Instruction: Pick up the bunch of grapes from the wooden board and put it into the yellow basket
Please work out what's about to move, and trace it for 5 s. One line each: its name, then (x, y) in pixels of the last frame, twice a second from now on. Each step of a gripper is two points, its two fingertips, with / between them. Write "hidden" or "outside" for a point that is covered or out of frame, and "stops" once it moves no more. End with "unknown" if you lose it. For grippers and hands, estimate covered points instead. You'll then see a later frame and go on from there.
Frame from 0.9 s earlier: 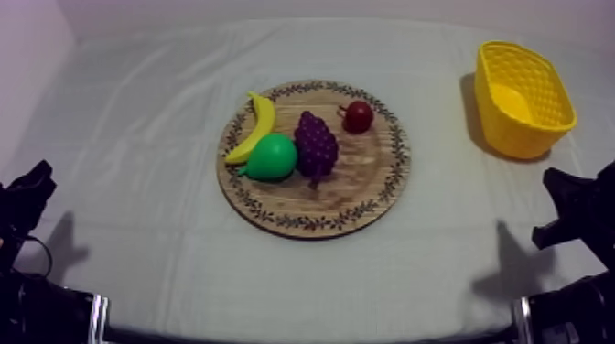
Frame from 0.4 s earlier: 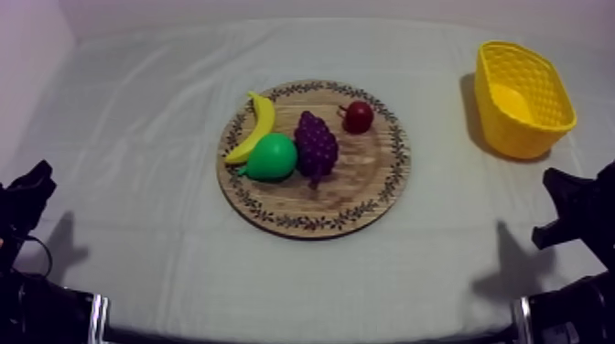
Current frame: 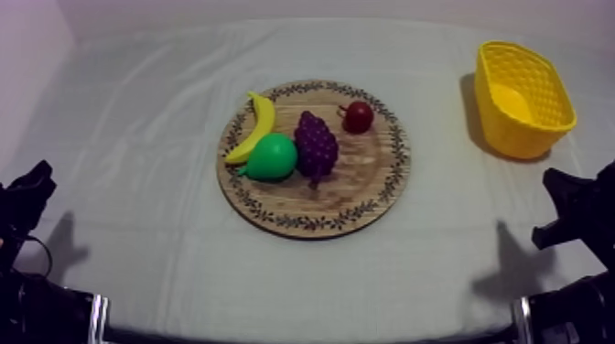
robot's right gripper: (559, 181)/(559, 181) (556, 179)/(557, 179) (586, 111)/(587, 111) outside outside (403, 17)/(404, 17) (338, 50)/(401, 41) (319, 102)/(379, 85) (303, 136)/(358, 117) (305, 154)/(355, 134) (315, 146)/(355, 128)

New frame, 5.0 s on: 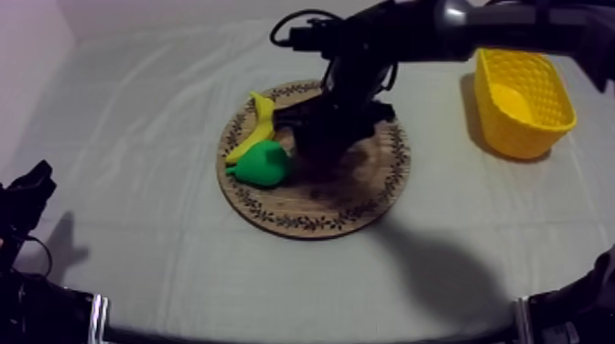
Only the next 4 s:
purple grape bunch: (316, 137) (409, 80) (503, 23) (518, 69) (518, 101) (512, 107) stops
robot's right gripper: (315, 146)/(355, 128) (384, 78)/(427, 68) (499, 30)/(538, 35) (524, 50)/(563, 59) (524, 44)/(571, 53) (560, 35)/(596, 44) (607, 60)/outside (592, 136)/(594, 136) (565, 184)/(565, 184)

